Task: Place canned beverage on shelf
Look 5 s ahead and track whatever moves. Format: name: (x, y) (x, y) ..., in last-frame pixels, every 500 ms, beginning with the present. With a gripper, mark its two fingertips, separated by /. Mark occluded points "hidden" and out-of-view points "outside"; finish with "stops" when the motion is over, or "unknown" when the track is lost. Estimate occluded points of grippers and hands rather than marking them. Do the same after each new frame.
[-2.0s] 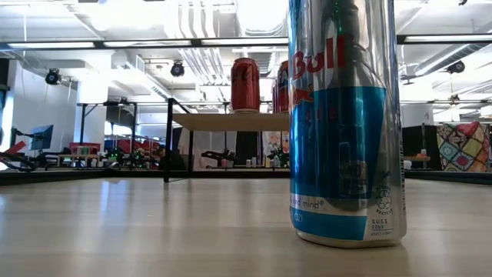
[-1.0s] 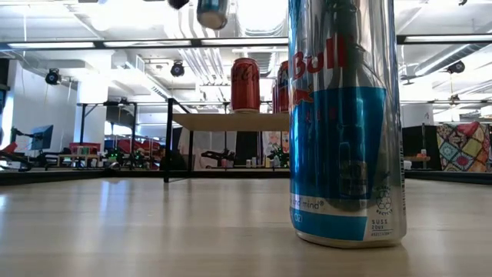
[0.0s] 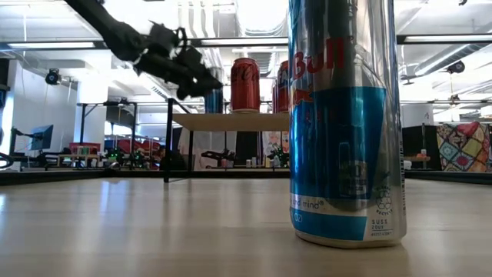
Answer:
blue and silver Red Bull can: (346, 114) (346, 114) (346, 114) (346, 114) (346, 114) (346, 114) (346, 114) (344, 113) (340, 112) (335, 111) (327, 110)
robot's left gripper: (216, 91)/(221, 84) (221, 92)/(225, 86) (217, 97)/(223, 90) (189, 75)/(197, 62) (168, 41)/(178, 19) (157, 19)/outside (136, 20)/outside (132, 24)/outside (127, 29)/outside (127, 28)/outside (130, 29)/outside
robot's right gripper: outside outside outside outside outside outside/(301, 27) outside/(313, 23) outside outside/(346, 21) outside/(350, 18) (274, 19)/(345, 54)

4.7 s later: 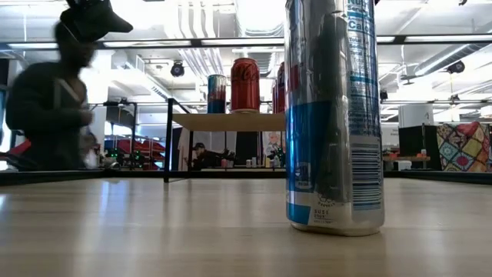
blue and silver Red Bull can: (334, 110) (323, 110) (313, 111) (278, 58) (203, 15) (190, 10) (197, 13) (203, 16) (207, 31) (207, 62) (211, 87)
robot's left gripper: (128, 28)/outside (131, 30)/outside (133, 46)/(116, 4) (141, 15)/outside (199, 20)/outside outside outside (243, 8)/outside (212, 36)/(216, 24) (213, 65)/(218, 56) (218, 89)/(220, 83)
robot's right gripper: outside/(351, 22) (267, 33)/(332, 63) (265, 49)/(313, 70) outside/(282, 15) outside outside outside outside outside outside outside

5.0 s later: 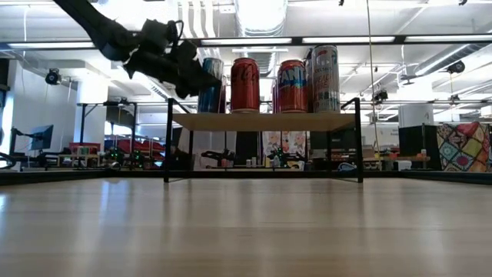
robot's left gripper: (218, 89)/(220, 83) (219, 96)/(221, 88) (209, 90)/(215, 79) (188, 85)/(197, 74) (185, 105)/(197, 97) (183, 99)/(195, 89) (173, 49)/(181, 27) outside outside outside outside
robot's right gripper: outside outside outside outside outside outside outside outside/(251, 21) outside/(183, 43) outside/(42, 61) outside/(65, 96)

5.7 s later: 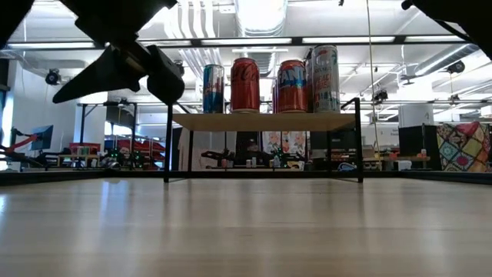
robot's left gripper: outside outside outside outside outside (5, 72)/outside outside outside (135, 84)/(92, 49) (179, 106)/(134, 78) (172, 67)/(119, 11)
robot's right gripper: outside/(56, 94) outside/(47, 82) (15, 50)/(71, 82) (67, 34)/(112, 64) (72, 24)/(116, 54) outside outside outside outside outside outside

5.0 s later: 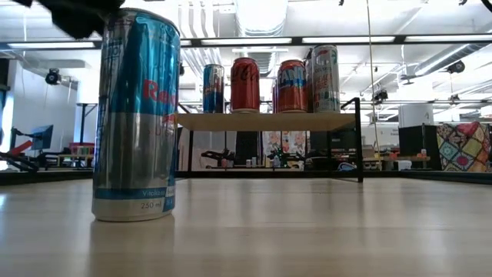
light blue sugar-free Red Bull can: (137, 115) (137, 115) (137, 115) (137, 115) (137, 115) (137, 115) (137, 115) (155, 88) (174, 59) (184, 50) (181, 35)
robot's left gripper: (174, 72)/(119, 19) (116, 22)/outside (88, 49)/outside (51, 69)/(12, 12) (50, 70)/(14, 13) (49, 71)/(16, 14) (49, 71)/(16, 14) (48, 73)/(20, 16) (49, 74)/(22, 18) (85, 62)/(79, 17) (133, 24)/outside
robot's right gripper: outside outside outside outside/(140, 9) (144, 9)/(136, 56) (139, 22)/(128, 63) (133, 33)/(126, 69) (123, 28)/(130, 60) (161, 13)/(175, 33) (174, 18)/(190, 36) outside/(194, 17)

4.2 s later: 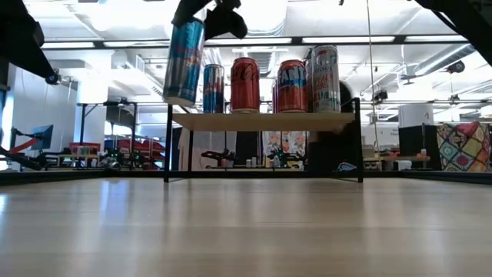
light blue sugar-free Red Bull can: (184, 62) (184, 41) (178, 30) (167, 15) (166, 13) (173, 20) (188, 37) (205, 57) (208, 67) (211, 76) (213, 82)
robot's left gripper: (49, 73)/(23, 18) (111, 42)/outside (143, 29)/outside (163, 11)/outside (171, 14)/outside (174, 18)/(184, 1) (195, 33)/(207, 24) (204, 56)/(210, 46) (213, 81)/(219, 74) (216, 81)/(221, 75) (211, 84)/(218, 79)
robot's right gripper: (175, 22)/(189, 38) (178, 3)/(195, 24) outside/(192, 11) outside outside outside outside outside outside outside outside

